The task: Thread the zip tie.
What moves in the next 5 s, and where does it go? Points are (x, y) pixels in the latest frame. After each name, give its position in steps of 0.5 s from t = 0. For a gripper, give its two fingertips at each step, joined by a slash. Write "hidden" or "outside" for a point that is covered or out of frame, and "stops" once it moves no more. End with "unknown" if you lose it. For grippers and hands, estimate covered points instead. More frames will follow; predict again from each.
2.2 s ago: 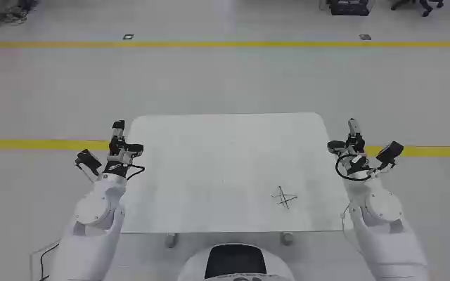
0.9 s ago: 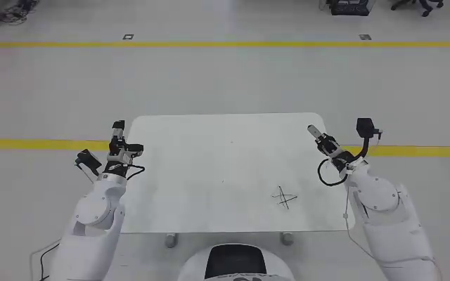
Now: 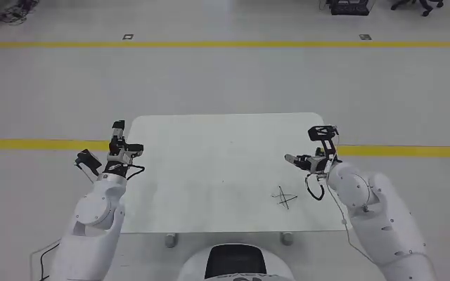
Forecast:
robot's right gripper: (284, 157)/(318, 154) (281, 168)/(315, 161) (279, 187)/(311, 174) (277, 189)/(310, 177) (276, 192)/(308, 179) (275, 196)/(307, 181) (274, 199)/(305, 183) (273, 201)/(304, 184) (271, 204)/(301, 188) stops

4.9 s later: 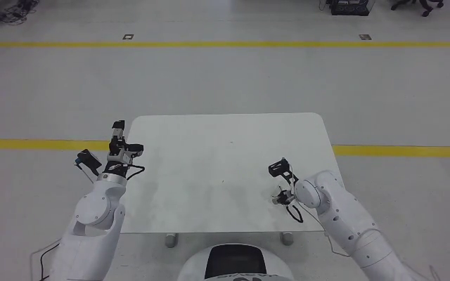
robot's right gripper: (272, 202)/(302, 187) (274, 200)/(294, 191) (275, 198)/(291, 191) (278, 197)/(289, 192) (282, 196)/(286, 194) stops

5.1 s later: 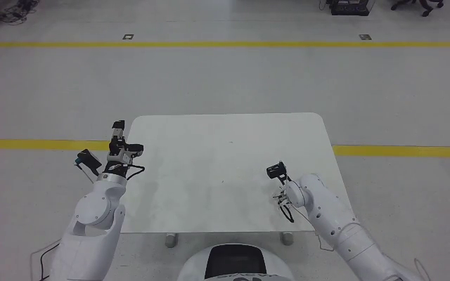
black zip tie: (284, 196) (285, 196) (286, 196) (286, 197) (285, 198) (283, 192) (282, 179) (279, 174) (271, 164) (268, 160) (268, 160)
robot's right gripper: (285, 197)/(286, 196) (288, 196)/(288, 196) (289, 195)/(289, 195) (286, 195)/(286, 195) (283, 198)/(284, 198) (282, 193)/(282, 193) (281, 178)/(281, 178) (279, 176)/(280, 176) (268, 161)/(268, 161) stops

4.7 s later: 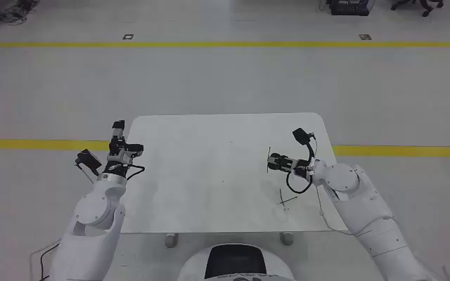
black zip tie: (268, 160) (268, 160) (263, 155) (261, 154) (261, 149) (260, 149) (260, 149) (261, 149) (263, 149) (264, 150) (260, 152)
robot's left gripper: (137, 147)/(120, 122) (137, 147)/(120, 122) (137, 147)/(120, 122) (137, 146)/(120, 122) (155, 144)/(175, 137) (168, 139)/(204, 149) (183, 139)/(223, 160) (211, 143)/(248, 174) (222, 134)/(249, 171) (235, 139)/(248, 178) (238, 135)/(246, 174)
robot's right gripper: (268, 159)/(268, 159) (268, 159)/(268, 159) (261, 154)/(261, 154) (261, 154)/(261, 154) (261, 147)/(261, 147) (260, 148)/(260, 148) (260, 148)/(260, 148) (261, 147)/(261, 148) (264, 147)/(264, 147) (265, 147)/(265, 148) (260, 151)/(260, 151)

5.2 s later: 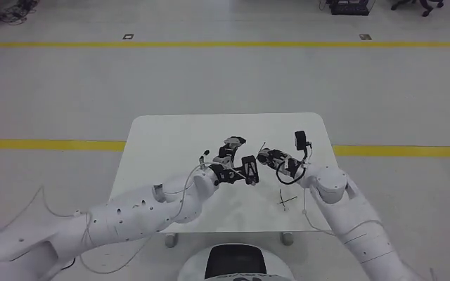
black zip tie: (259, 152) (256, 152) (253, 154) (253, 155) (254, 155) (253, 155) (252, 155) (249, 154) (248, 155) (252, 162) (248, 157)
robot's left gripper: (237, 135)/(245, 174) (241, 133)/(244, 172) (246, 134)/(248, 174) (249, 137)/(250, 174) (252, 149)/(252, 161) (252, 152)/(252, 159) (253, 156)/(253, 156) (250, 152)/(250, 152) (247, 150)/(247, 150) (250, 159)/(250, 159) (247, 155)/(248, 155)
robot's right gripper: (259, 151)/(259, 151) (256, 151)/(256, 151) (254, 151)/(254, 151) (254, 151)/(254, 151) (254, 151)/(254, 151) (254, 152)/(253, 152) (253, 152)/(253, 153) (259, 139)/(256, 163) (263, 136)/(260, 163) (276, 134)/(271, 157) (277, 135)/(273, 158)

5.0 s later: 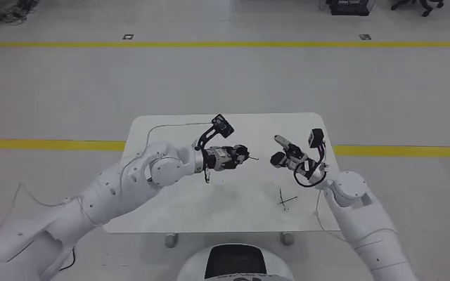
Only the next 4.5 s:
black zip tie: (248, 157) (259, 161) (260, 159) stops
robot's right gripper: (277, 135)/(273, 158) (282, 143)/(277, 162) (283, 149)/(275, 167) (287, 155)/(276, 172) (288, 152)/(275, 168) (281, 157)/(274, 165) (280, 158)/(274, 164) (277, 159)/(275, 162) (271, 167)/(270, 168) (278, 162)/(270, 170)

